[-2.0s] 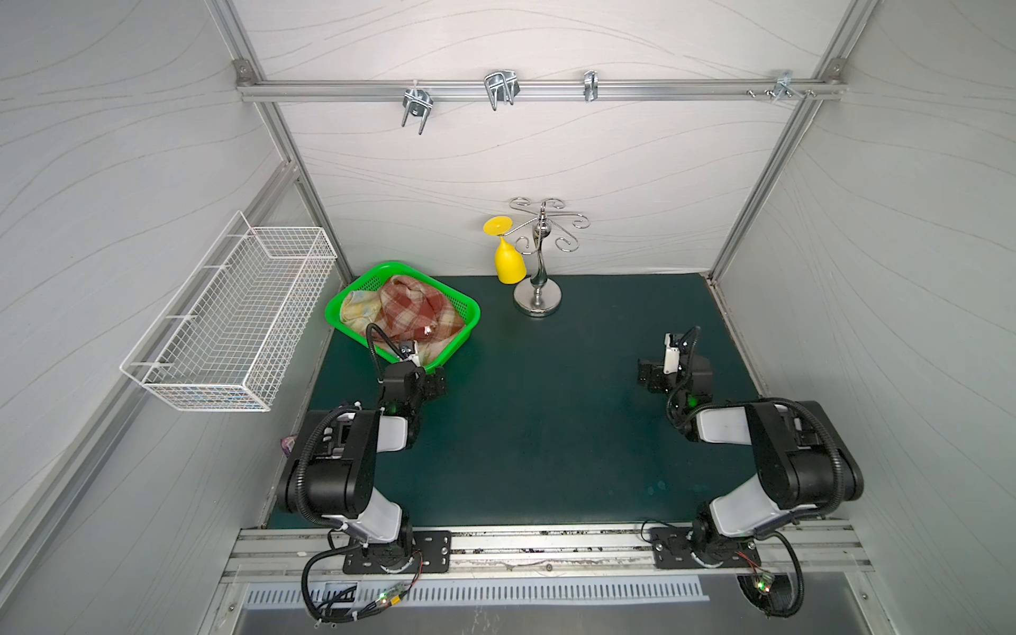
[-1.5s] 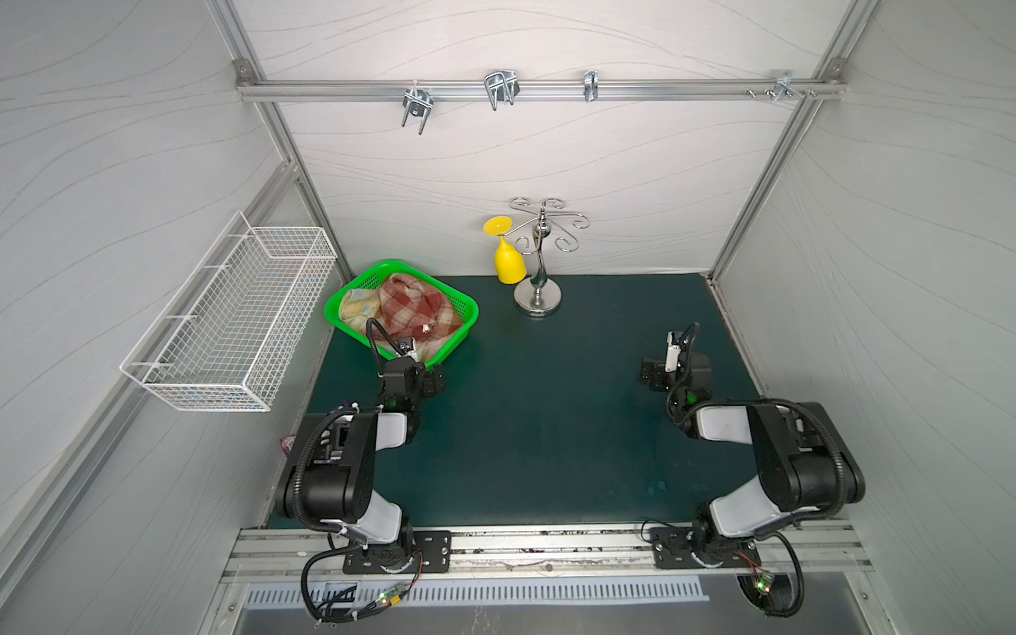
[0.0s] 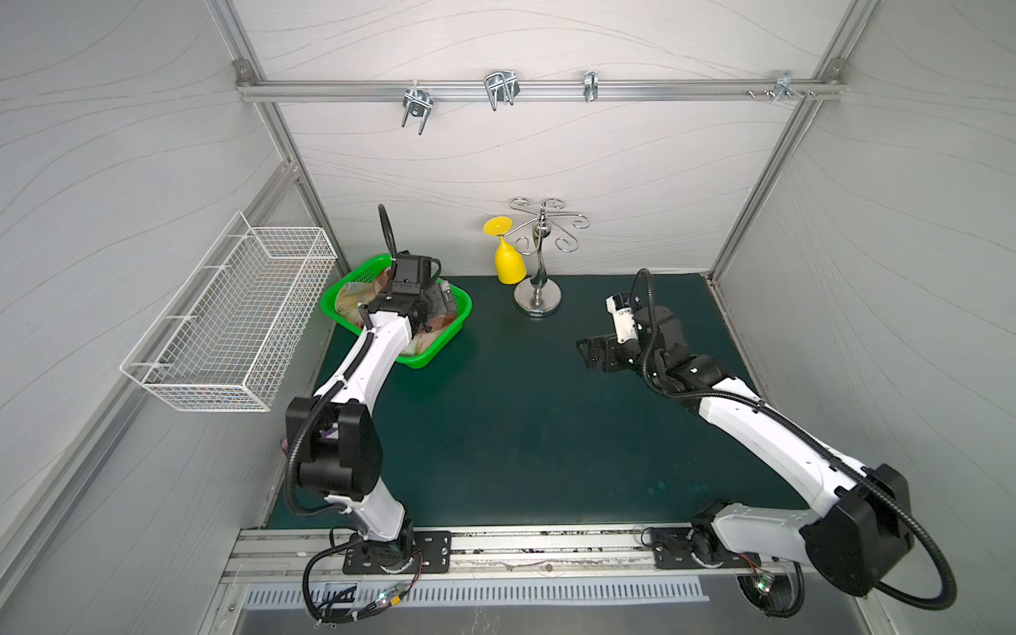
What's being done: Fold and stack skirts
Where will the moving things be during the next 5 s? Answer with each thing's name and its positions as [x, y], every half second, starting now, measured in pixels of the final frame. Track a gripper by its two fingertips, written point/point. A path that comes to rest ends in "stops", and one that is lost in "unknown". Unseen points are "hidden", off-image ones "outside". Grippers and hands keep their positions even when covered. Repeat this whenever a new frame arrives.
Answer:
red plaid skirt: [416, 314] [416, 314] [416, 314] [416, 314] [418, 306] [429, 300] [444, 294] [464, 299] [501, 349] [513, 359] [519, 359]
left gripper: [449, 314]/[444, 291] [426, 306]/[432, 291] [422, 313]/[430, 297] [422, 313]/[429, 303] [420, 291]/[425, 283] [425, 270]/[429, 262] [434, 250]/[437, 242] [453, 246]/[455, 238] [513, 307]/[514, 299] [534, 320]/[533, 312] [543, 321]/[541, 313]
right gripper: [586, 365]/[578, 343] [591, 371]/[581, 348] [587, 376]/[579, 352] [586, 378]/[578, 354] [585, 379]/[577, 355] [593, 375]/[584, 349] [607, 369]/[597, 338] [617, 368]/[605, 334] [607, 389]/[590, 360] [579, 404]/[565, 380] [550, 413]/[540, 394]

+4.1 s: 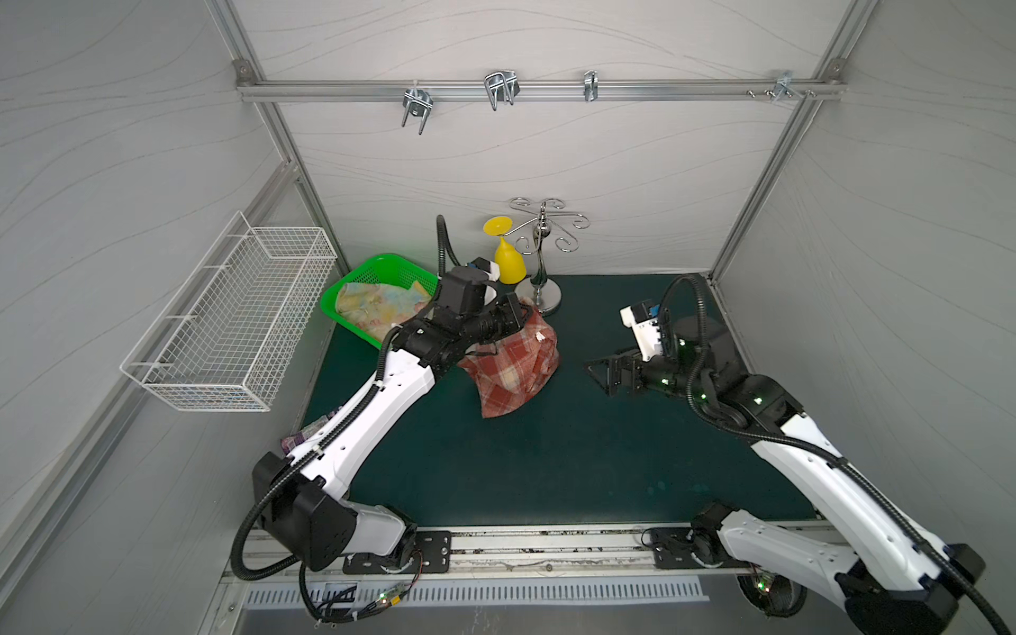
red plaid skirt: [508, 359] [515, 359] [520, 359] [522, 359] [550, 379] [578, 381] [591, 366] [593, 362] [597, 360] [603, 358] [602, 377]
left gripper: [525, 319]/[525, 311] [536, 320]/[535, 312] [542, 321]/[541, 313] [540, 323]/[539, 314] [544, 329]/[541, 312] [542, 371]/[540, 348] [542, 430]/[543, 404] [567, 453]/[570, 431] [573, 452]/[575, 434] [567, 440]/[567, 430] [531, 404]/[532, 394]
right gripper: [605, 394]/[587, 365] [572, 406]/[560, 383] [549, 412]/[539, 393] [550, 403]/[540, 387] [567, 378]/[562, 367] [581, 343]/[579, 334] [587, 313]/[586, 303] [595, 306]/[593, 296] [604, 302]/[602, 293] [623, 298]/[622, 288] [666, 313]/[665, 304]

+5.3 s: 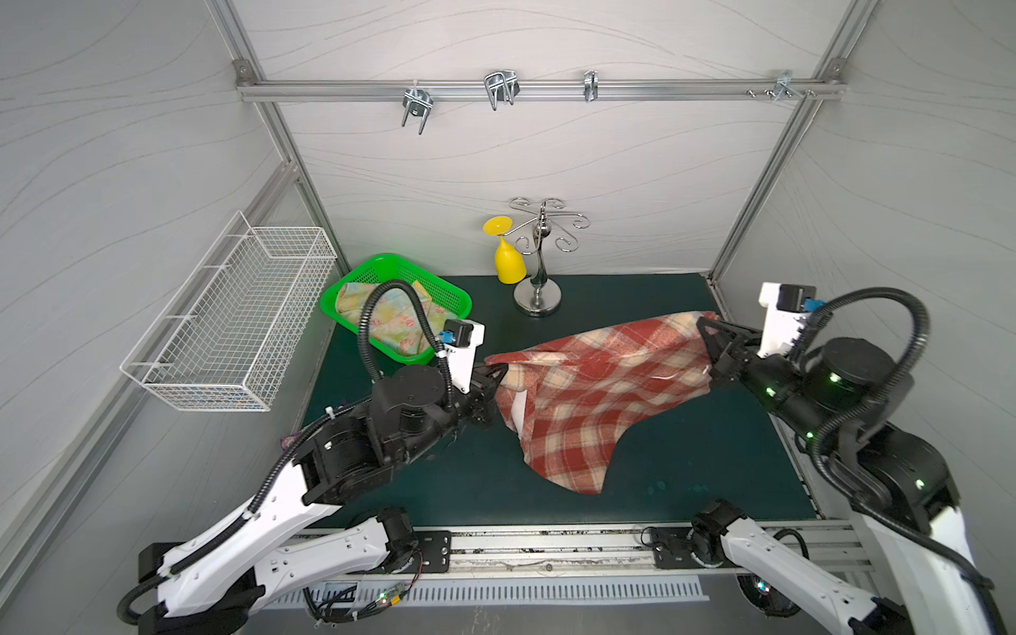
red plaid skirt: [594, 391] [581, 400] [557, 398] [554, 392] [554, 391] [553, 391] [551, 391] [548, 399] stops
left gripper: [500, 376]/[503, 367] [487, 341]/[487, 332] [497, 333]/[497, 320] [501, 325]/[499, 303] [516, 385]/[516, 364] [518, 442]/[515, 420] [515, 442]/[511, 419] [505, 433]/[500, 409] [493, 439]/[487, 416] [479, 469]/[473, 448] [474, 478]/[468, 464]
right gripper: [702, 330]/[700, 321] [678, 337]/[676, 327] [641, 338]/[640, 327] [627, 321]/[623, 301] [629, 362]/[630, 343] [611, 404]/[617, 385] [604, 414]/[609, 393] [605, 438]/[608, 415] [606, 457]/[607, 433] [606, 469]/[605, 445] [604, 471]/[603, 446]

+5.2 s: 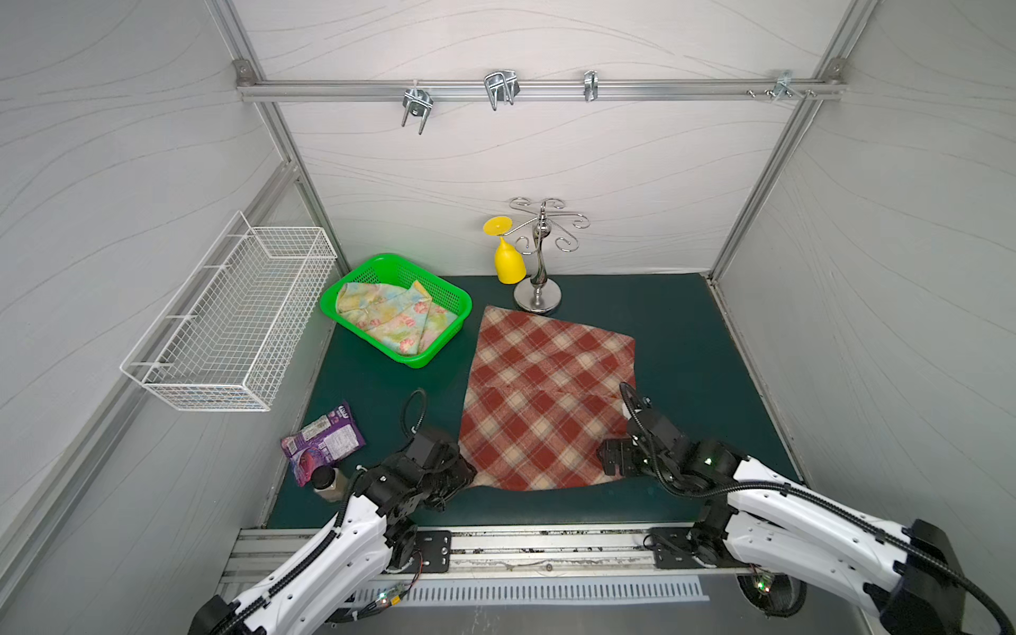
red plaid skirt: [546, 405] [544, 406] [547, 401] [549, 397] [548, 397] [547, 397] [542, 401] [532, 408] [538, 389] stops
left gripper: [473, 478]/[468, 467] [465, 478]/[462, 468] [471, 452]/[467, 444] [472, 437]/[468, 429] [471, 438]/[468, 430] [469, 438]/[465, 430] [458, 435]/[455, 427] [444, 411]/[441, 403] [454, 366]/[454, 358] [465, 340]/[465, 333] [472, 334]/[472, 326]
right gripper: [603, 470]/[602, 444] [603, 468]/[602, 443] [605, 473]/[604, 450] [612, 479]/[612, 463] [615, 480]/[615, 468] [619, 483]/[619, 473] [610, 483]/[610, 473] [598, 484]/[598, 475] [600, 457]/[600, 448] [608, 423]/[609, 414] [615, 408]/[618, 399]

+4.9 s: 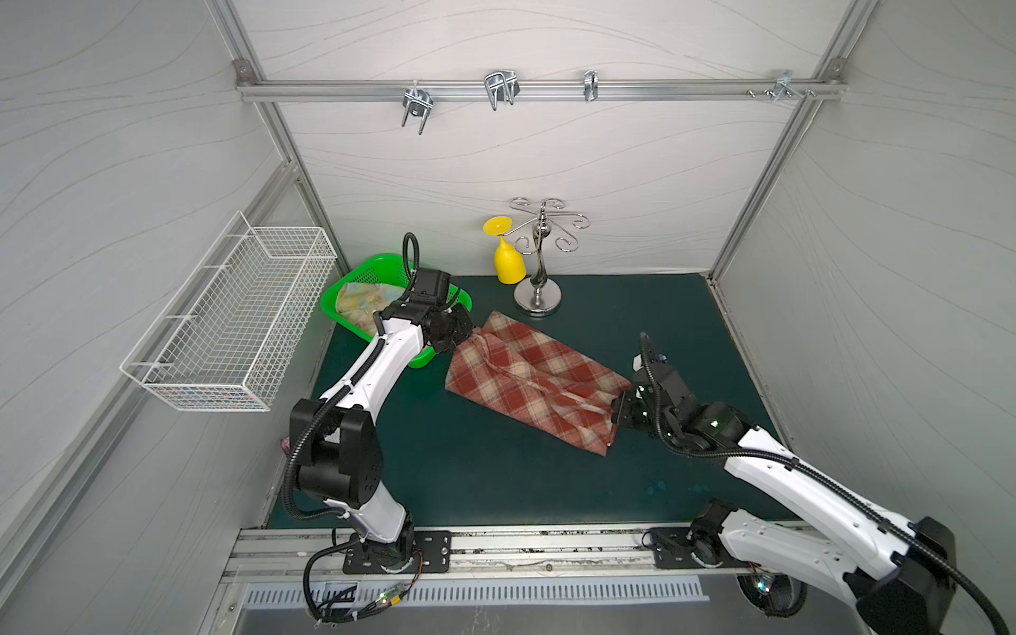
left gripper: [472, 335]/[472, 327] [477, 329]/[477, 321] [482, 324]/[483, 317] [486, 324]/[489, 314] [485, 334]/[493, 316] [492, 349]/[504, 329] [491, 356]/[506, 338] [497, 341]/[512, 322] [506, 322]/[523, 301] [504, 329]/[519, 308] [507, 333]/[523, 314]
right gripper: [614, 410]/[618, 400] [621, 401]/[623, 393] [625, 395]/[626, 387] [627, 397]/[628, 386] [624, 399]/[614, 380] [601, 392]/[595, 370] [583, 398]/[595, 379] [579, 394]/[593, 377] [578, 394]/[592, 376] [580, 382]/[592, 364] [582, 378]/[593, 360]

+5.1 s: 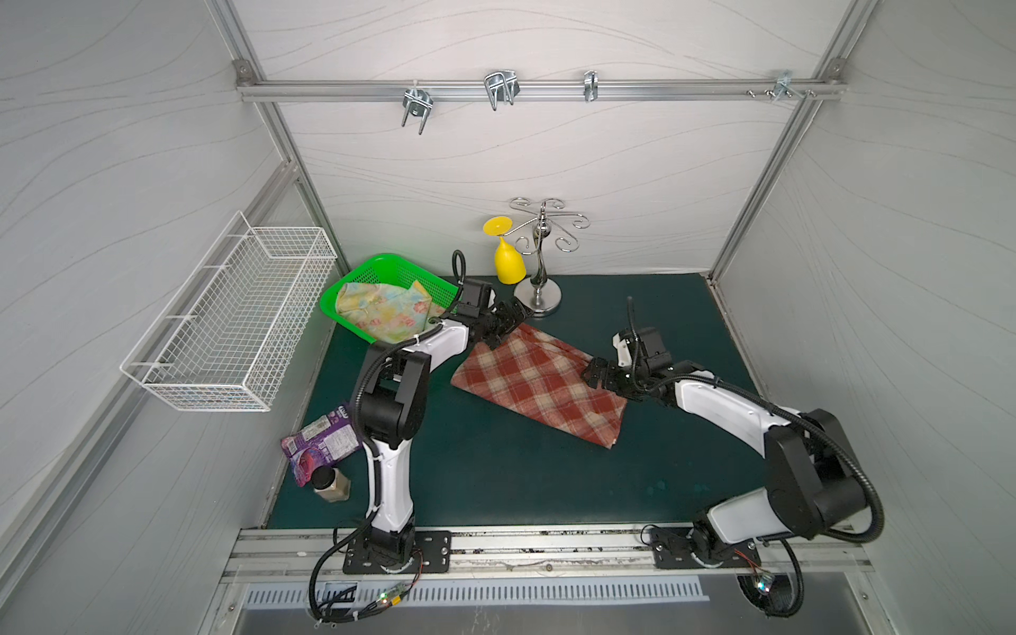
left gripper: [508, 333]/[524, 314] [519, 319]/[536, 297] [518, 318]/[536, 296] [515, 323]/[531, 303] [517, 324]/[534, 305] [518, 324]/[535, 305] [509, 331]/[522, 312] [500, 366]/[513, 347] [486, 367]/[500, 349] [489, 359]/[502, 340] [535, 381]/[548, 364]

